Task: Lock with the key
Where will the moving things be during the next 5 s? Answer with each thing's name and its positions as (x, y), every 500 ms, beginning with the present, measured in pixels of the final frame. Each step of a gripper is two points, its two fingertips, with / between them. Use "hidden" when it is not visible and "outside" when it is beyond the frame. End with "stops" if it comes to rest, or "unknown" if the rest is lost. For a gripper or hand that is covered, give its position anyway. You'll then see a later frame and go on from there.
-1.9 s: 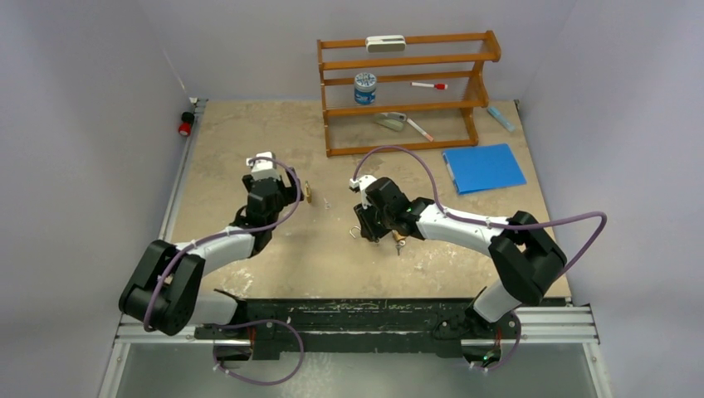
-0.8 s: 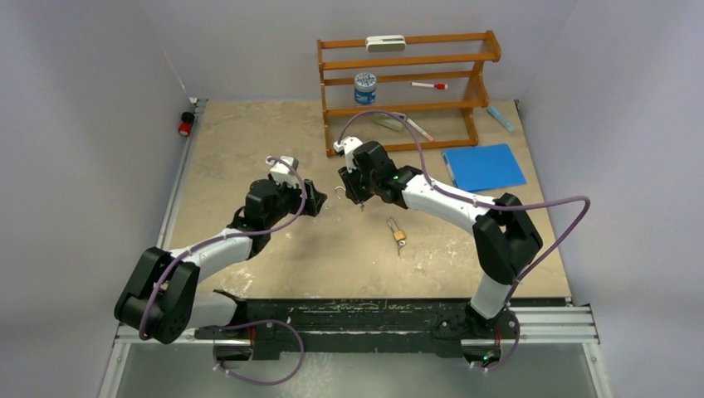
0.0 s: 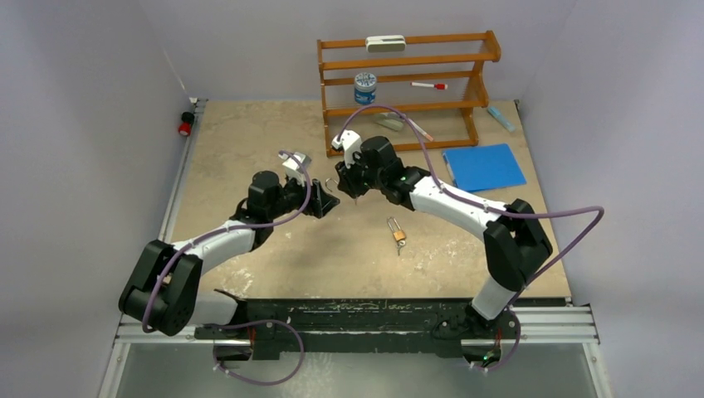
small keys on a ring: (355, 200) (356, 204) (356, 204) (356, 205) (353, 205) (342, 203) (344, 195) stops
robot's left gripper: (322, 191)/(338, 199) (327, 192)/(338, 199) (330, 194)/(336, 198) (323, 187)/(333, 192) (331, 187)/(332, 187) (331, 180)/(332, 180) (331, 171)/(332, 172) (331, 170)/(331, 171) (328, 172)/(328, 173) stops
robot's right gripper: (340, 185)/(347, 178) (342, 193)/(348, 186) (341, 193)/(348, 186) (341, 193)/(347, 186) (341, 193)/(347, 186) (340, 197)/(360, 173) (342, 206)/(350, 182) (338, 199)/(343, 180) stops

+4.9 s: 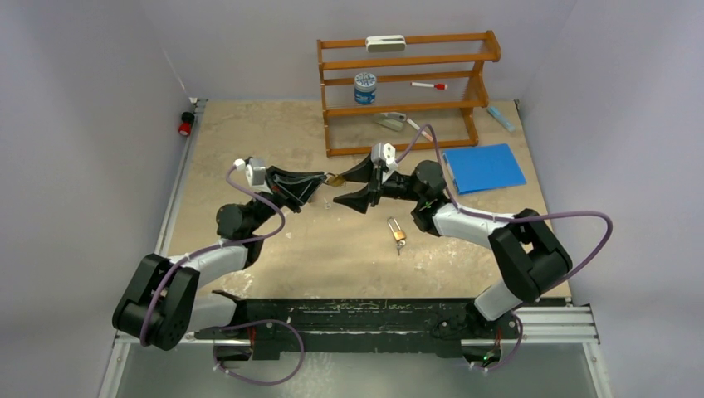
wide brass padlock: (334, 179) (334, 183) (334, 187) (339, 188) (342, 188) (341, 187) (342, 178) (347, 171) (353, 163) (349, 169) (345, 173)
small keys on a ring: (345, 189) (345, 193) (346, 199) (353, 201) (357, 201) (356, 201) (356, 191) (360, 184) (362, 179) (359, 184) (357, 188)
robot's left gripper: (324, 173)/(325, 174) (324, 173)/(325, 174) (325, 175)/(326, 177) (319, 174)/(324, 182) (326, 179)/(330, 191) (330, 173)/(333, 184) (332, 173)/(334, 180) (334, 167)/(336, 174) (337, 163)/(340, 172) stops
robot's right gripper: (333, 198)/(336, 177) (333, 195)/(334, 181) (337, 190)/(337, 189) (341, 197)/(341, 196) (346, 191)/(345, 189) (345, 191)/(344, 190) (346, 183)/(346, 181) (350, 176)/(350, 174) (354, 166)/(354, 165) (350, 173)/(351, 171) (347, 177)/(347, 175)

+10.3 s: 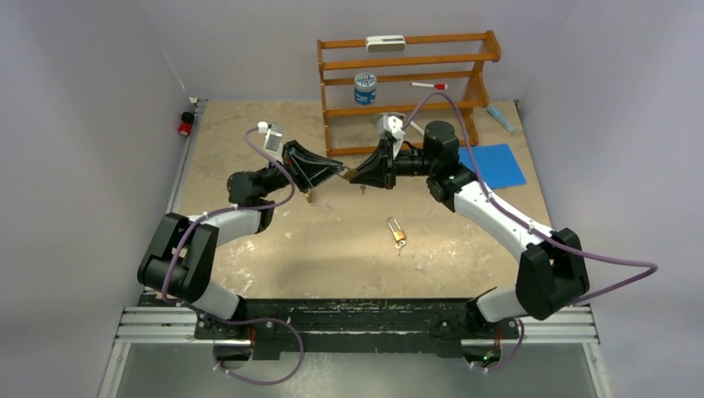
robot's left gripper: (342, 163)/(342, 164) (341, 167)/(341, 168) (342, 161)/(342, 162) (344, 162)/(344, 163) (349, 161)/(349, 162) (355, 165)/(355, 166) (357, 162)/(358, 163) (356, 160)/(356, 160) (352, 168)/(352, 169) (349, 167)/(349, 168) (338, 158)/(338, 159)
robot's right gripper: (349, 179)/(349, 178) (351, 185)/(351, 183) (351, 179)/(350, 177) (353, 182)/(352, 180) (353, 178)/(353, 177) (356, 180)/(356, 179) (353, 171)/(353, 170) (351, 168)/(351, 167) (352, 186)/(352, 184) (352, 195)/(354, 179) (361, 198)/(368, 167)

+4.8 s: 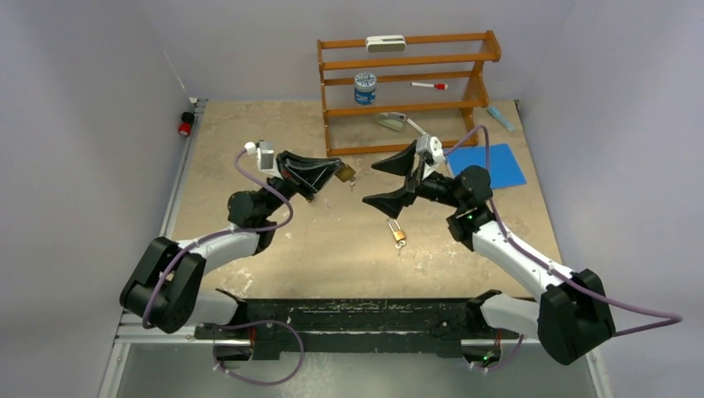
wide brass padlock: (344, 171) (343, 173) (343, 173) (343, 175) (334, 170) (328, 174) hidden hidden (353, 185) stops
small keys on a ring: (352, 184) (351, 185) (351, 185) (355, 189) (365, 184) (373, 176) (373, 187) (372, 193) stops
robot's left gripper: (340, 159)/(340, 160) (339, 159)/(339, 160) (338, 159)/(338, 160) (338, 159)/(338, 160) (325, 147)/(326, 148) (329, 172)/(331, 173) (338, 173)/(340, 173) (340, 167)/(347, 168) (333, 166)/(348, 168) (324, 162)/(340, 164) (320, 162)/(337, 165)
robot's right gripper: (363, 197)/(370, 166) (356, 200)/(360, 172) (350, 190)/(352, 163) (350, 178)/(350, 178) (368, 200)/(368, 199) (376, 171)/(377, 171) (374, 184)/(374, 184) (368, 188)/(384, 187) (378, 221)/(401, 216) (388, 234)/(408, 231) (388, 234)/(400, 232)

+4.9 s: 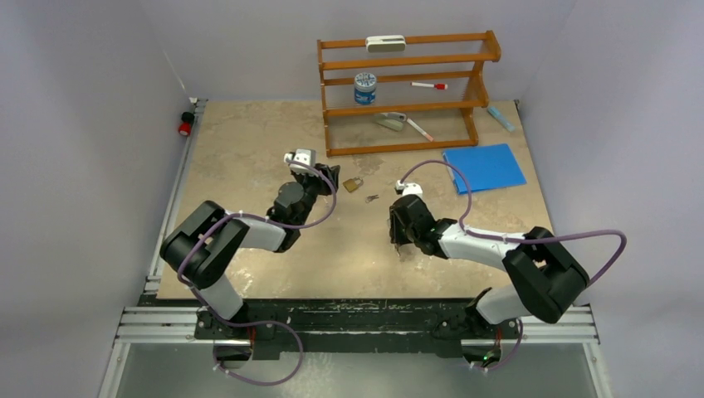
long-shackle brass padlock with key: (397, 232) (395, 234) (382, 233) (363, 213) (367, 200) (367, 201) (366, 194) (366, 175) stops
robot's left gripper: (320, 162)/(337, 165) (319, 161)/(336, 163) (316, 158)/(332, 160) (345, 157)/(356, 167) (351, 174)/(356, 191) (355, 188)/(357, 195) (358, 190)/(358, 191) (352, 165)/(352, 167) stops
robot's right gripper: (391, 233)/(401, 232) (386, 239)/(400, 236) (385, 236)/(389, 235) (369, 212)/(372, 208) (371, 202)/(375, 198) (369, 205)/(372, 200) (369, 201)/(385, 179) (371, 190)/(387, 165) (367, 189)/(376, 165) (369, 178)/(369, 176) (368, 180)/(368, 179)

